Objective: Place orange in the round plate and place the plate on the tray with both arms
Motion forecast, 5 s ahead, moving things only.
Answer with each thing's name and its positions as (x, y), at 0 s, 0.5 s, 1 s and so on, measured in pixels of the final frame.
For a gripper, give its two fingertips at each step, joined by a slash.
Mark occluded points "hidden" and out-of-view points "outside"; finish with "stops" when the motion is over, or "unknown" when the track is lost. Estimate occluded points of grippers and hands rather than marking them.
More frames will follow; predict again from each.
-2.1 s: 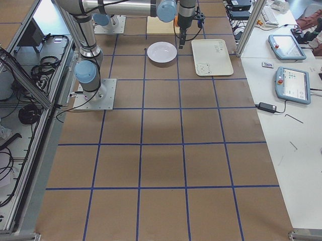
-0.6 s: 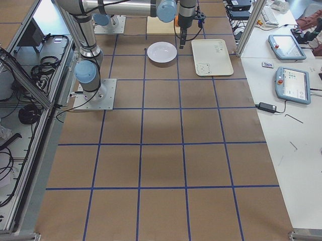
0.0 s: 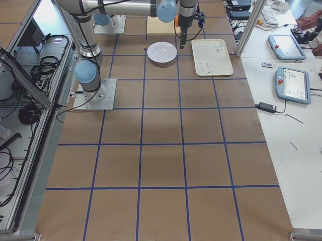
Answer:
orange: (179, 21) (179, 21) (179, 21) hidden hidden hidden hidden hidden hidden hidden (162, 48)
robot's left gripper: outside outside outside outside/(176, 5) (178, 11)/(177, 17) (177, 15)/(176, 21) (177, 15)/(176, 21) (177, 15)/(177, 20) (175, 20)/(175, 24) (162, 37)/(162, 41) (159, 45)/(159, 49)

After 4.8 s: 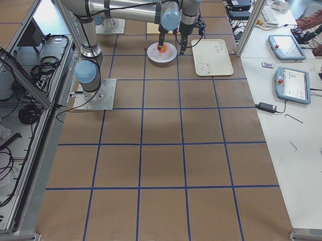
robot's left gripper: (159, 44)/(159, 48) (164, 39)/(164, 44) (175, 13)/(176, 19) outside outside stops
robot's right gripper: (182, 44)/(181, 54) (182, 44)/(181, 54) (182, 45)/(181, 55) (184, 46)/(183, 56) (191, 45)/(191, 55) (191, 45)/(193, 55) (181, 53)/(182, 64) (178, 53)/(178, 64) (174, 54)/(174, 66) (169, 53)/(169, 64) (166, 55)/(166, 65)

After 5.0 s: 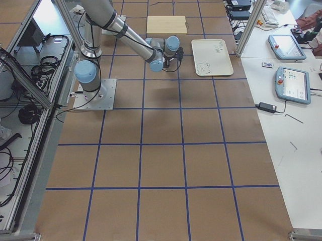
round white plate: (162, 52) (164, 51) (166, 50) (178, 49) (191, 49) (203, 50) (209, 52) stops
robot's right gripper: (166, 55)/(166, 65) (166, 59)/(166, 61) (171, 57)/(171, 58) (177, 54)/(177, 55) (192, 52)/(192, 53) (208, 57)/(208, 58) (211, 60)/(211, 61) (212, 58)/(211, 64) (214, 52)/(214, 64) (200, 43)/(199, 54) (186, 38)/(185, 48)

